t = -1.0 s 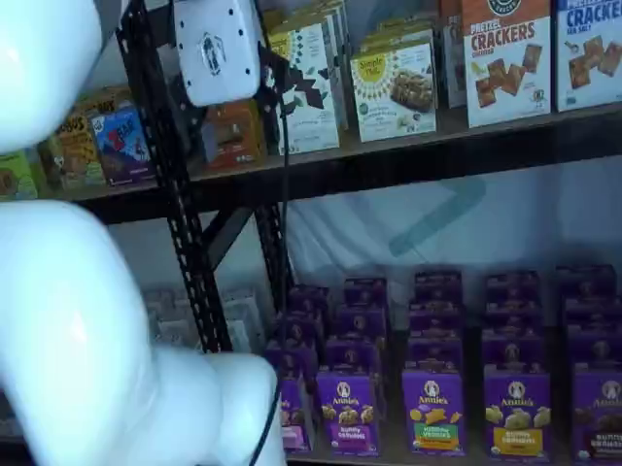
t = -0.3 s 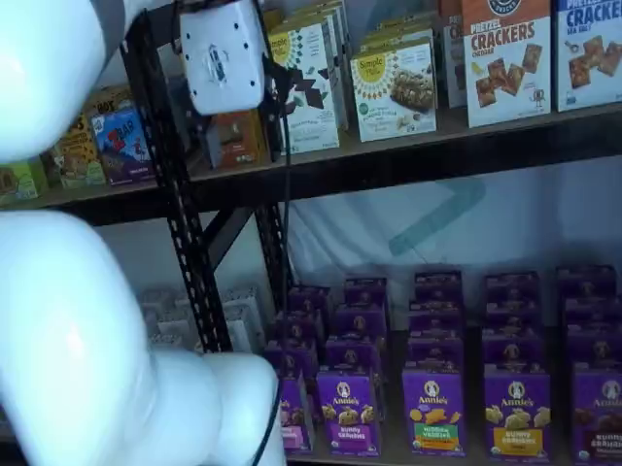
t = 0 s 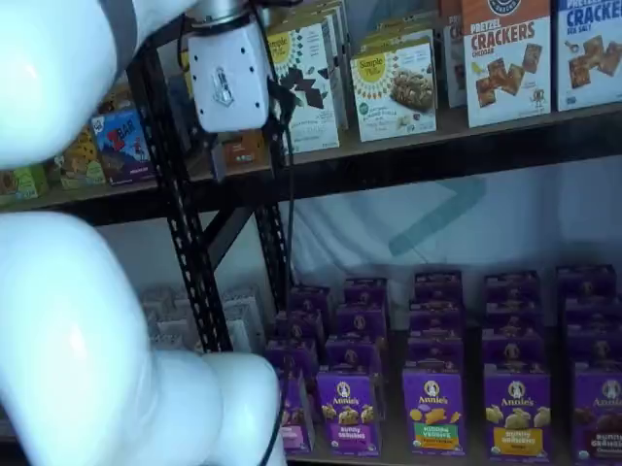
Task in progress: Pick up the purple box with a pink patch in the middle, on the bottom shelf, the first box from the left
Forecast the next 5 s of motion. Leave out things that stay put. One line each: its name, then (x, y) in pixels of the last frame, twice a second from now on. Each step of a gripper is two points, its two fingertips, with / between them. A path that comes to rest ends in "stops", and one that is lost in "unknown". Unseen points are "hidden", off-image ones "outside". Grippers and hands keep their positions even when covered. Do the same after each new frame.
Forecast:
gripper: (222, 172)/(276, 169) (230, 206)/(281, 205) (236, 243)/(284, 242) (246, 281)/(292, 281) (257, 318)/(301, 322) (263, 339)/(304, 343) (267, 355)/(306, 357) (266, 364)/(304, 365) (264, 366)/(300, 366) (261, 366)/(296, 367) (265, 362)/(299, 363)

